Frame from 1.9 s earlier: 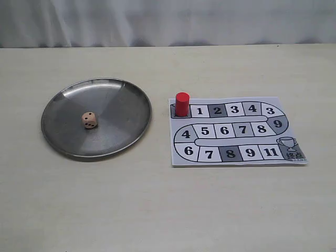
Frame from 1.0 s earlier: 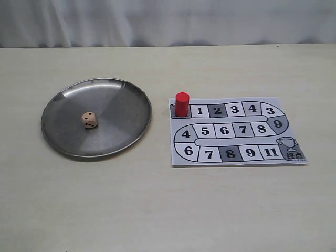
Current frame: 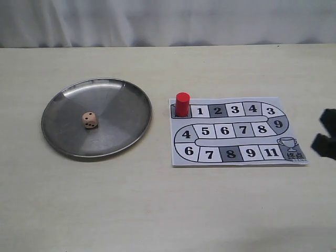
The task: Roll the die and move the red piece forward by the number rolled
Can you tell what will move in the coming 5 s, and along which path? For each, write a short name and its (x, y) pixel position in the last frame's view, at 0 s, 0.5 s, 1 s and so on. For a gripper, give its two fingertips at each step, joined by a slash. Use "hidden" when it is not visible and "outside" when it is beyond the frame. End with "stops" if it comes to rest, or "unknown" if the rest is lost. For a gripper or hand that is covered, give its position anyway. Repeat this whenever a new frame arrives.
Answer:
wooden die: (90, 120) (90, 120) (90, 120) (90, 120) hidden hidden (232, 103) (216, 108) (214, 115) (213, 121) (211, 127)
robot's right gripper: (325, 115)/(328, 115) (186, 119)/(195, 116) (90, 119)/(120, 102) (73, 122)/(103, 107) (88, 119)/(103, 111) (208, 55)/(225, 50) (223, 104)/(237, 100) (207, 105)/(231, 98) (210, 99)/(239, 90) (248, 83)/(250, 82) (221, 141)/(223, 140)

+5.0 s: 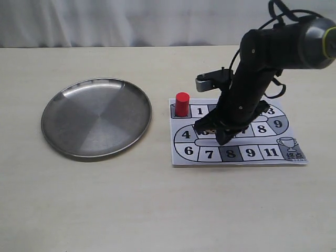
red cylindrical game piece: (182, 104) (182, 104) (182, 104) (182, 104) (182, 104) (190, 80) (198, 70) (203, 92) (214, 70) (217, 84) (220, 98)
robot's right gripper: (221, 141)/(223, 140) (221, 145)/(222, 144) (221, 145)/(222, 144) (198, 95)/(200, 94) (163, 96)/(193, 85) (176, 100)/(189, 95) (194, 39)/(210, 35) (191, 102)/(204, 98) (203, 67)/(218, 61) (214, 77)/(228, 71) (211, 102)/(224, 97)

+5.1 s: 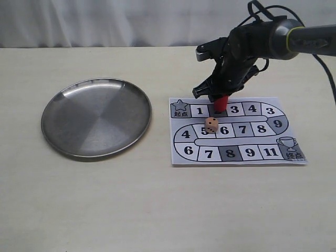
robot's right gripper: (211, 103)/(224, 97) (209, 104)/(223, 100) (210, 106)/(224, 101) (211, 59)/(224, 56) outside (330, 110)/(333, 109) (326, 160)/(329, 160) outside outside stops

